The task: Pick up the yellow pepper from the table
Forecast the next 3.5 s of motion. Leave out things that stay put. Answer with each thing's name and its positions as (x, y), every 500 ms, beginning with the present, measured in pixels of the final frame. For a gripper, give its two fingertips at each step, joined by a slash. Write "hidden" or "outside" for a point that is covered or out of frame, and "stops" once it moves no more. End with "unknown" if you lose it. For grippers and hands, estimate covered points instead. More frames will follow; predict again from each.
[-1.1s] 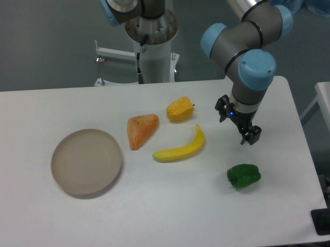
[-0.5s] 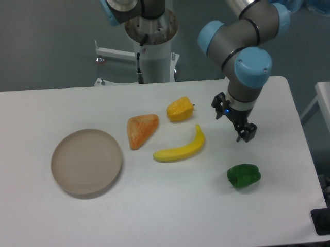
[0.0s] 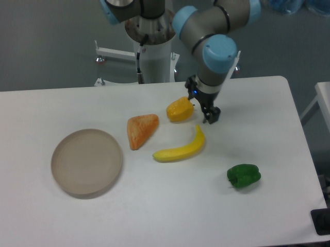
yellow pepper: (180, 109) (180, 109) (180, 109) (187, 112) (201, 117) (215, 123) (223, 129) (225, 133)
gripper: (204, 119)/(190, 98) (188, 111)/(177, 90) (186, 115)/(175, 96) (183, 116)/(176, 104) (195, 111)/(191, 106) (218, 120)/(213, 114) (231, 136)/(226, 129) (230, 137)/(225, 130)

